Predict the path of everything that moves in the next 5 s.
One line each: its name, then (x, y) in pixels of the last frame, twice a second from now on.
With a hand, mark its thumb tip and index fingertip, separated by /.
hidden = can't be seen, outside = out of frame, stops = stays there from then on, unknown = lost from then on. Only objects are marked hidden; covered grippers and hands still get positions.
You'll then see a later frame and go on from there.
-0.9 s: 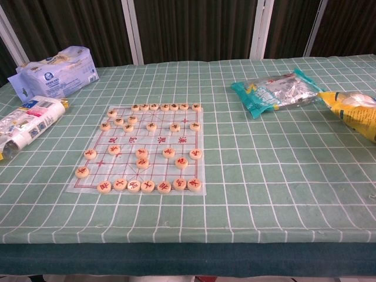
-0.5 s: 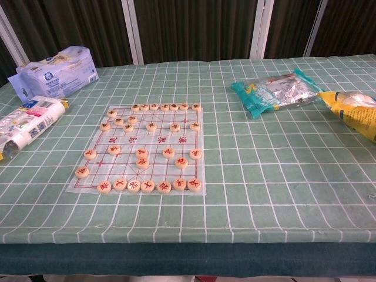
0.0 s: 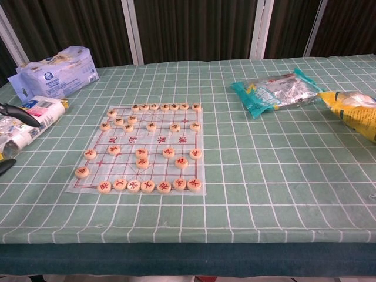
round wooden xiangqi piece with red character: (82, 172) (82, 172) (82, 172) (82, 172) (82, 172) (82, 172) (82, 171) (87, 171) (93, 172) (96, 173) (96, 173)
robot hand: (15, 160)/(39, 125) (67, 181)/(78, 163) (74, 179)/(83, 162) (79, 179)/(88, 163) (80, 178)/(88, 163) (81, 178)/(87, 165) (81, 178)/(86, 165) (86, 178)/(91, 165) (92, 179)/(97, 165) (94, 181)/(102, 164) (73, 159)/(86, 131)

